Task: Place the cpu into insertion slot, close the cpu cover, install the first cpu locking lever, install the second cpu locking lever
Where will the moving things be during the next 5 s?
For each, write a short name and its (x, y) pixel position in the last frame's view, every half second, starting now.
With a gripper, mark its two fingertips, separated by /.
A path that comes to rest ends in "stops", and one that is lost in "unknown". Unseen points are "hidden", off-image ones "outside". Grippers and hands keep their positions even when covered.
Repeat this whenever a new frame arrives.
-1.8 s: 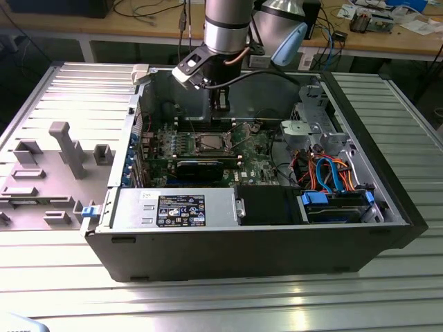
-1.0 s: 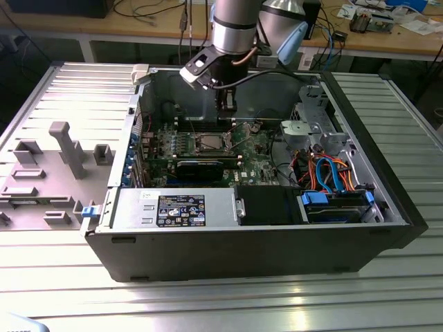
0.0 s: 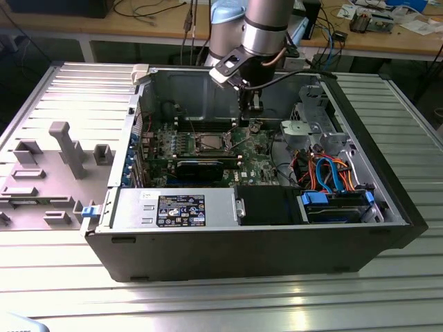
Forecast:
metal CPU socket cover: (238, 136) (238, 136) (238, 136) (238, 136) (238, 136) (237, 135) (236, 135) (235, 134) (234, 134) (232, 133) (230, 133)
gripper: (243, 126)/(243, 126) (254, 126)/(254, 126) (259, 128)/(259, 128) (259, 129)/(259, 129) (257, 132)/(257, 131) (254, 131)/(254, 131) (250, 131)/(250, 131) (247, 131)/(247, 131) (244, 131)/(244, 131) (242, 131)/(242, 131) (239, 131)/(239, 131)

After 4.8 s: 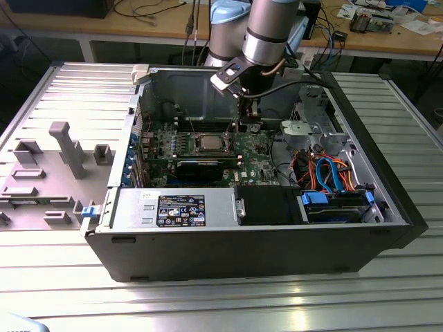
metal CPU socket cover: (230, 133) (228, 133) (226, 133) (224, 132) (222, 132) (219, 134) (216, 136) (213, 138) stops
gripper: (241, 131)/(240, 131) (236, 131)/(236, 131) (233, 131)/(233, 131) (229, 131)/(229, 131) (223, 131)/(223, 131) (217, 134)/(217, 133) (211, 136)/(211, 135) (205, 137)/(205, 137) (202, 139)/(202, 139) stops

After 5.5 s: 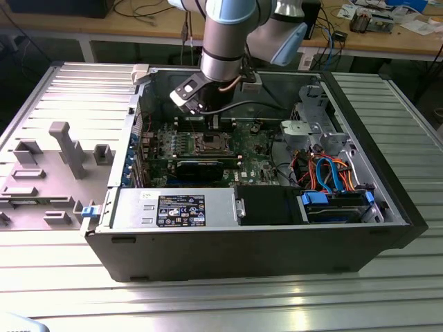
gripper: (209, 141)/(209, 141) (212, 139)/(212, 139) (213, 127)/(213, 127) (213, 122)/(213, 122) stops

